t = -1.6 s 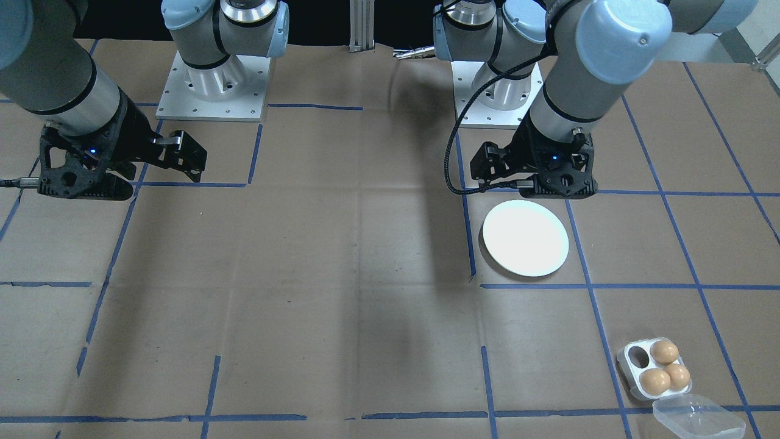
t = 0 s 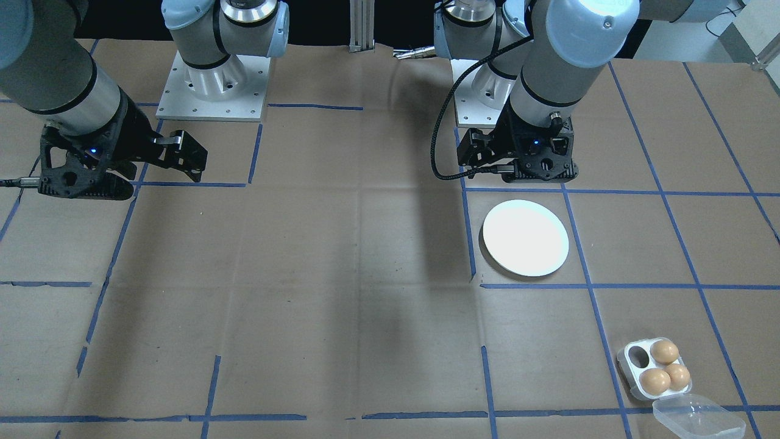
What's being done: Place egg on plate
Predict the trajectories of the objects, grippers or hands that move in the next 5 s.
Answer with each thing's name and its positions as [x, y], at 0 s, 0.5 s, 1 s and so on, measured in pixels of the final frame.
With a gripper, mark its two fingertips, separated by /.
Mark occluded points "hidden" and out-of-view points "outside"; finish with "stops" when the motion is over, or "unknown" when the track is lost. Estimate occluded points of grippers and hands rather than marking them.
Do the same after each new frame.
robot's left gripper: [528, 176]/[475, 176] [580, 197]/[527, 195] [658, 270]/[607, 274] [696, 315]/[649, 323] [693, 337]/[651, 345] [699, 349]/[660, 357] [689, 352]/[656, 359] [679, 355]/[655, 360] [666, 355]/[658, 357] [663, 354]/[663, 354] [678, 352]/[678, 352]

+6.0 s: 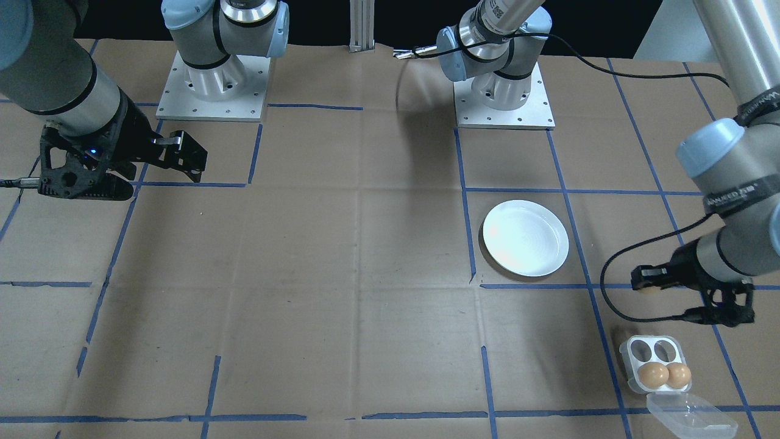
brown egg: [650, 282] [610, 265] [569, 249] [547, 240] stops
robot's left gripper: [647, 287]/[647, 287] [576, 233]/[553, 235] [569, 226]/[529, 228] [612, 252]/[566, 250] [676, 300]/[627, 281] [711, 324]/[661, 302] [715, 373]/[673, 333] [705, 392]/[674, 349] [702, 401]/[674, 358] [689, 392]/[673, 365] [681, 379]/[680, 378]

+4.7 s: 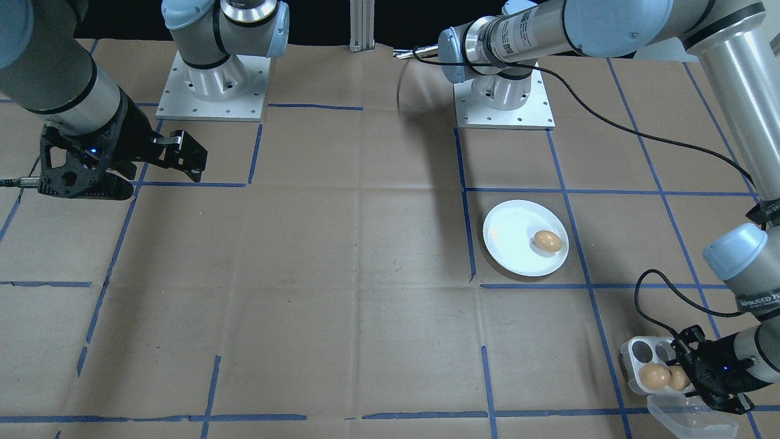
brown egg: [678, 377] [682, 363] [686, 349] [645, 322] [586, 289] [528, 257] [520, 256] stops
robot's left gripper: [685, 387]/[675, 371] [683, 378]/[683, 378] [695, 358]/[695, 358] [629, 293]/[629, 293] [563, 256]/[542, 237] [551, 258]/[519, 229] [580, 270]/[542, 244] [649, 298]/[602, 287] [680, 360]/[635, 355] [678, 372]/[637, 370] [673, 376]/[636, 375]

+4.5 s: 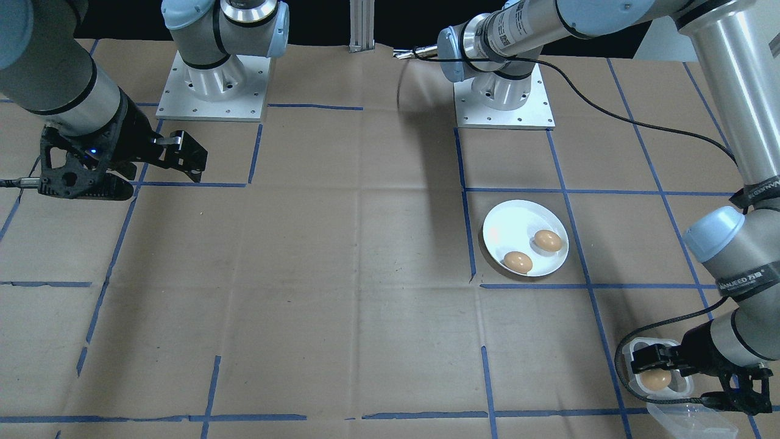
brown egg: [654, 377] [654, 377] [655, 378] [659, 373] [663, 368] [667, 363] [604, 293] [542, 231] [526, 234] [510, 236] [495, 239]
robot's left gripper: [678, 373]/[637, 371] [674, 376]/[636, 375] [670, 377]/[638, 377] [658, 378]/[648, 378] [659, 375]/[659, 375] [650, 336]/[649, 336] [569, 253]/[568, 253] [556, 227]/[518, 228] [552, 219]/[512, 219] [550, 172]/[504, 169] [561, 134]/[510, 132]

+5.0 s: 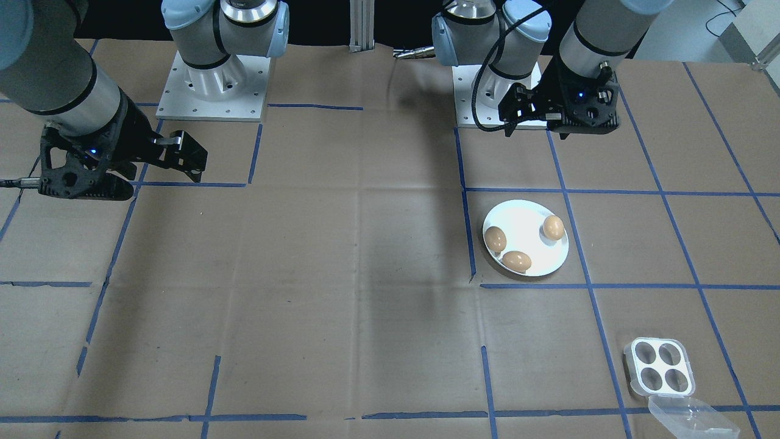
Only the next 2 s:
robot's left gripper: [561, 136]/[510, 134] [564, 114]/[507, 111] [561, 113]/[501, 108] [561, 123]/[503, 119] [556, 132]/[498, 127]

